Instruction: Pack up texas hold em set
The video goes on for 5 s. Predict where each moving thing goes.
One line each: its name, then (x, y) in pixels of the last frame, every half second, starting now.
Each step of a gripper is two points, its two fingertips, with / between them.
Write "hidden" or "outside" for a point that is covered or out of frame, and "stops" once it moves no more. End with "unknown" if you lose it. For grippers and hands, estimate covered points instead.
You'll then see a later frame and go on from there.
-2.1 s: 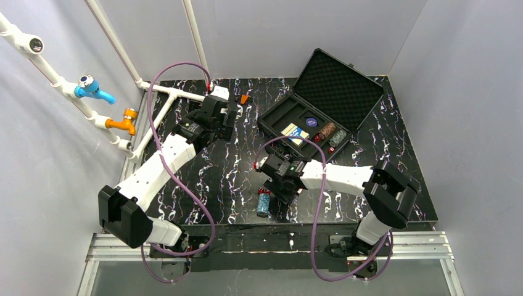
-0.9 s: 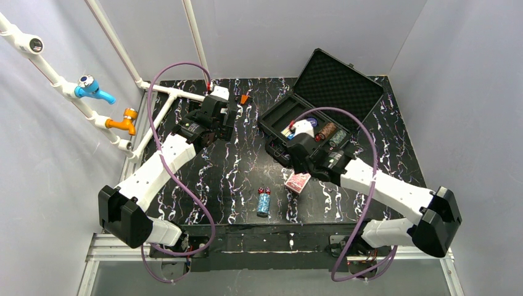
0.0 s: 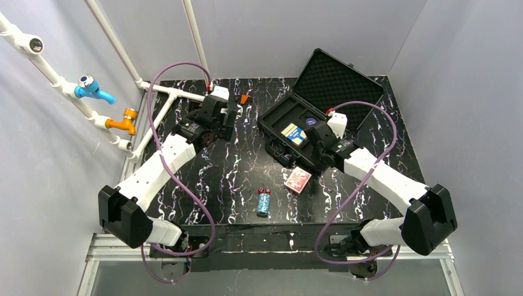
right gripper: (314, 158)/(324, 164) (315, 156)/(325, 163) (315, 155)/(326, 161) (316, 154)/(326, 161) (316, 154)/(327, 160) (316, 154)/(327, 160) (316, 152)/(328, 160) (315, 150)/(329, 159) (315, 147)/(330, 156) (308, 150)/(323, 160) (299, 146)/(319, 155)

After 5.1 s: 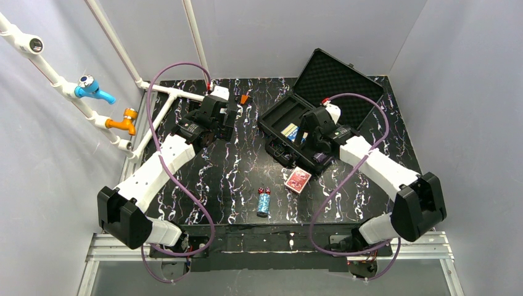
light blue poker chip stack: (263, 204) (263, 204) (263, 204) (263, 204) (263, 205) (264, 205) hidden hidden (296, 155) (308, 145) (310, 146)
right gripper: (297, 145)/(319, 153) (276, 156)/(294, 165) (255, 184)/(277, 188) (252, 202)/(274, 204) (254, 210)/(273, 211) (257, 210)/(272, 212) (259, 197)/(274, 200) (270, 173)/(284, 178) (290, 151)/(302, 158) (302, 141)/(314, 148) (304, 142)/(316, 149)

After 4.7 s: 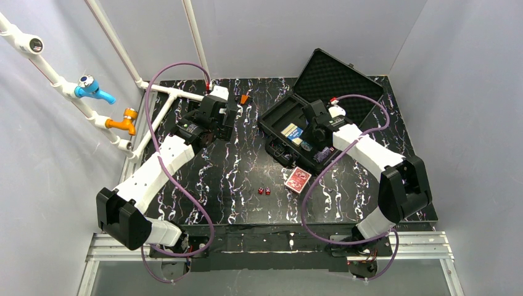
right gripper: (303, 140)/(315, 147) (305, 143)/(317, 150) (306, 143)/(318, 150) (307, 142)/(319, 150) (308, 141)/(320, 149) (312, 138)/(322, 145) (314, 136)/(324, 142) (312, 136)/(322, 142) (309, 136)/(320, 142) (307, 137)/(317, 143) (303, 137)/(314, 142)

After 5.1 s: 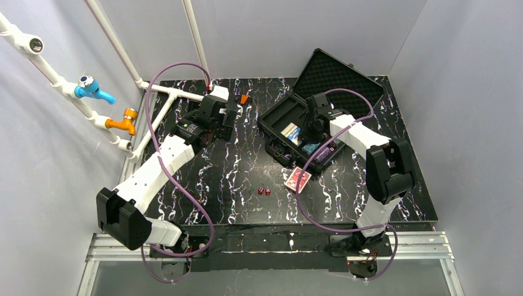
right gripper: (302, 137)/(313, 142) (300, 130)/(311, 135) (299, 126)/(310, 132) (299, 126)/(310, 132) (294, 122)/(312, 131) (297, 132)/(315, 143) (291, 151)/(311, 163) (287, 163)/(308, 177) (284, 174)/(306, 190) stops

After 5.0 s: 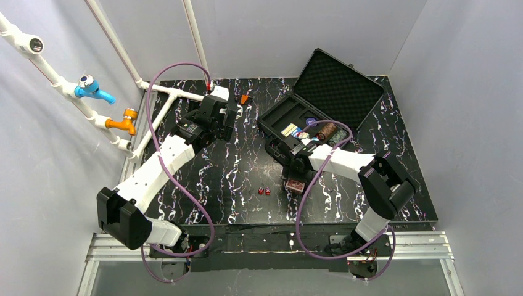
red card deck: (297, 180) (294, 183) (293, 185) (291, 187) (290, 187) (289, 186) (284, 176) (284, 157) (297, 130) (303, 123) (308, 119)
right gripper: (284, 177)/(306, 186) (282, 184)/(306, 184) (280, 188)/(305, 185) (279, 189)/(302, 186) (279, 189)/(301, 186) (278, 189)/(300, 186) (273, 179)/(294, 174) (274, 161)/(293, 154) (290, 137)/(307, 127) (295, 127)/(312, 118) (300, 121)/(317, 113)

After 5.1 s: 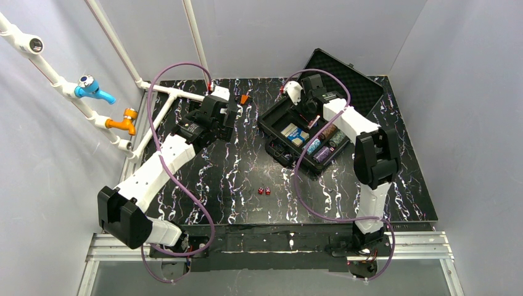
right gripper: (302, 119)/(318, 112) (304, 119)/(319, 110) (305, 119)/(320, 111) (305, 119)/(320, 111) (304, 119)/(320, 111) (303, 117)/(321, 110) (306, 111)/(322, 106) (320, 103)/(329, 107) (317, 112)/(326, 116) (316, 114)/(325, 118) (317, 117)/(326, 120)

